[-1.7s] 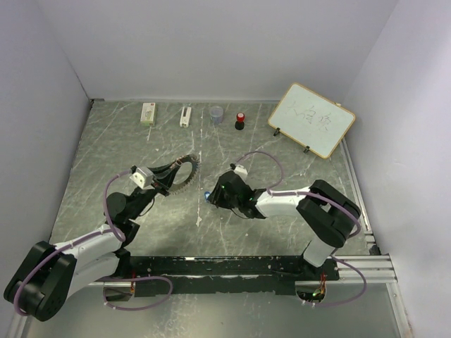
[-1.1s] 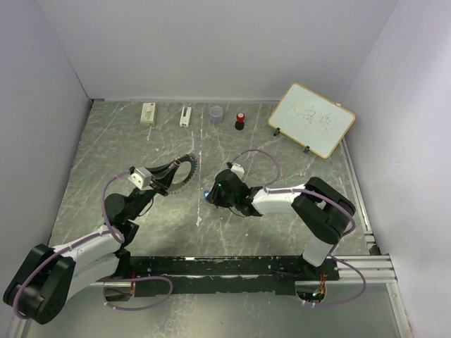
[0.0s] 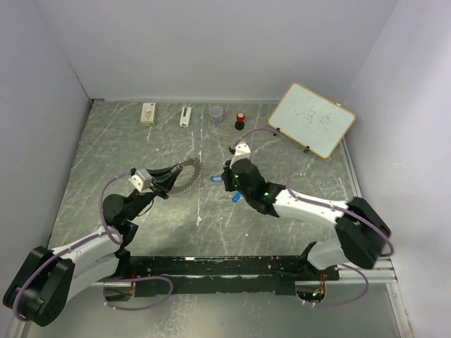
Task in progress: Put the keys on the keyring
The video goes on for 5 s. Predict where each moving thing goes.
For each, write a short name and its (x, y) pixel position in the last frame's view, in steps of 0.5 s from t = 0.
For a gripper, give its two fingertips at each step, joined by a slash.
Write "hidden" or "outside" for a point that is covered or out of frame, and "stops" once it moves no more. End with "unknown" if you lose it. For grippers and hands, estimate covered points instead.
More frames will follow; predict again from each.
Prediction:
large metal keyring disc: (185, 177) (188, 176) (192, 179) (194, 179) (197, 179) stops
key with blue tag: (217, 179) (230, 169) (219, 173) (214, 173) (209, 173) stops
robot's left gripper: (179, 165)/(180, 166) (184, 165)/(185, 166) (189, 167)/(189, 168) (192, 165)/(192, 166) (199, 167)/(199, 168) (200, 167)/(201, 168) (201, 167)/(201, 168) (201, 167)/(201, 168) (201, 167)/(202, 168) (204, 167)/(204, 168) (206, 168)/(207, 169)
robot's right gripper: (223, 175)/(224, 174) (228, 164)/(229, 163) (218, 167)/(219, 166) (212, 170)/(213, 169) (210, 166)/(210, 165) (208, 167)/(209, 166) stops

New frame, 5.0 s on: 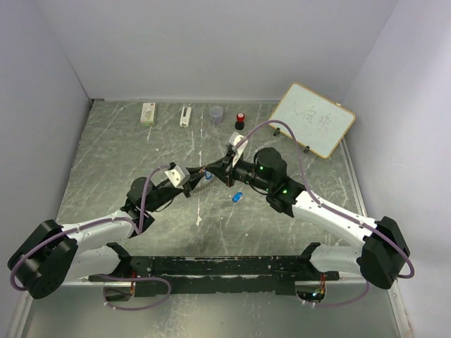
large metal keyring disc: (199, 178) (205, 175) (211, 172) (217, 178) (219, 188) (216, 186) (218, 181) (218, 186) stops
key with blue tag: (209, 175) (215, 170) (222, 164) (225, 166) (225, 173) stops
robot's left gripper: (206, 168)/(207, 169) (203, 164)/(210, 173) (192, 161)/(201, 171) (199, 155)/(206, 163) (210, 163)/(215, 170) (214, 168)/(217, 174) (216, 169)/(218, 172) (218, 171)/(219, 172) stops
robot's right gripper: (205, 167)/(206, 166) (209, 167)/(210, 166) (217, 156)/(218, 155) (223, 160)/(223, 159) (220, 166)/(221, 165) stops

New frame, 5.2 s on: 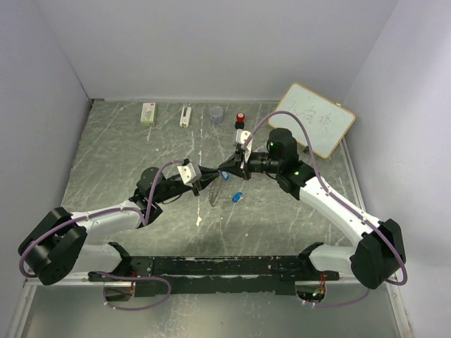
large metal keyring disc: (216, 188) (219, 188) (223, 187) (223, 188) (221, 188) (222, 185) (222, 181) (223, 179) (223, 179) (225, 178) (227, 177)
key with blue tag: (225, 175) (225, 175) (225, 176) (225, 176) (224, 177) (224, 174) (224, 168) (224, 167) (225, 166) (227, 164) (230, 163)
robot's left gripper: (221, 171)/(221, 173) (220, 170)/(223, 176) (221, 172)/(222, 174) (221, 170)/(222, 174) (222, 173)/(222, 173) (221, 163)/(221, 163) (221, 160)/(221, 160) (221, 161)/(221, 161) (221, 161)/(221, 161) (225, 157)/(225, 157) (228, 159)/(228, 159)
robot's right gripper: (218, 168)/(219, 167) (218, 168)/(218, 167) (218, 171)/(218, 170) (219, 173)/(219, 172) (219, 172)/(219, 171) (222, 170)/(226, 157) (226, 168)/(231, 156) (224, 166)/(229, 155) (232, 157)/(241, 150) (231, 162)/(239, 154) (228, 166)/(234, 159)

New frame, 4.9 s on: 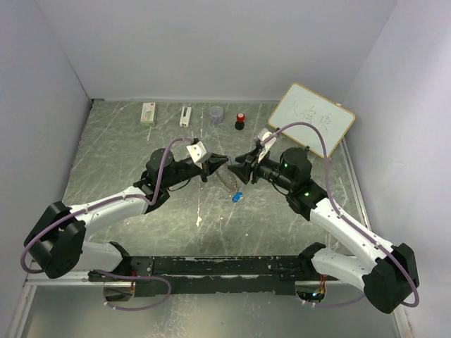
large metal keyring disc: (227, 177) (229, 176) (229, 175) (228, 175) (230, 176) (237, 173) (240, 168) (238, 168) (234, 171) (230, 175) (231, 175)
robot's left gripper: (228, 158)/(228, 158) (229, 160)/(229, 160) (229, 160)/(229, 160) (231, 160)/(231, 160) (234, 160)/(234, 160) (237, 158)/(237, 158) (225, 149)/(233, 163) (225, 154)/(230, 164) (224, 153)/(229, 162) (226, 156)/(228, 161) (224, 159)/(227, 166)
robot's right gripper: (228, 166)/(234, 159) (228, 165)/(232, 160) (231, 162)/(234, 158) (233, 160)/(235, 158) (234, 160)/(236, 158) (238, 159)/(239, 158) (243, 155)/(244, 154) (241, 152)/(241, 151) (230, 157)/(231, 156) stops

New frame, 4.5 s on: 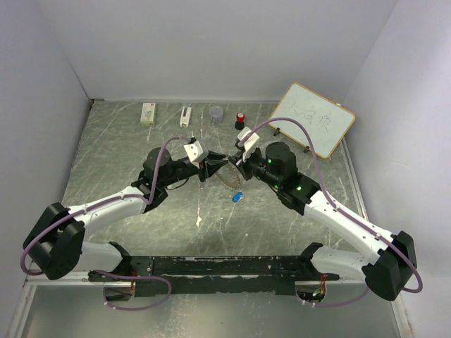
large metal keyring disc: (230, 175) (231, 176) (232, 176) (233, 177) (231, 177) (235, 176) (227, 171) (225, 178) (218, 176) stops
robot's left gripper: (225, 156)/(228, 161) (224, 159)/(227, 166) (226, 161)/(226, 161) (228, 159)/(228, 159) (234, 158)/(234, 158) (235, 155)/(235, 155) (226, 152)/(231, 161) (220, 152)/(226, 160) (215, 151)/(222, 160) (207, 151)/(215, 160) (214, 159)/(220, 169)

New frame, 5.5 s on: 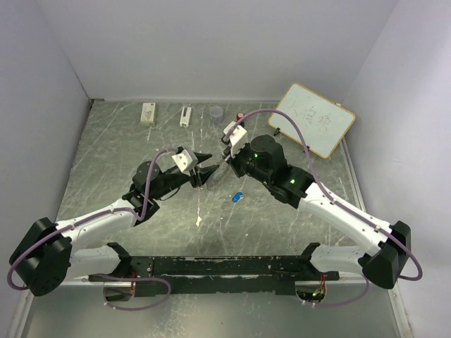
large metal keyring disc: (216, 175) (218, 179) (221, 180) (223, 184) (222, 180) (219, 189) stops
robot's left gripper: (212, 155)/(219, 165) (210, 153)/(218, 163) (210, 154)/(217, 164) (216, 161)/(221, 172) (216, 162)/(222, 176) (216, 157)/(220, 168) (221, 164)/(222, 174) (222, 168)/(223, 175) (223, 170)/(224, 174) (223, 171)/(224, 175) (221, 168)/(222, 173)
robot's right gripper: (224, 156)/(225, 155) (225, 160)/(225, 159) (226, 162)/(227, 161) (227, 165)/(228, 164) (226, 161)/(226, 160) (225, 172)/(225, 171) stops

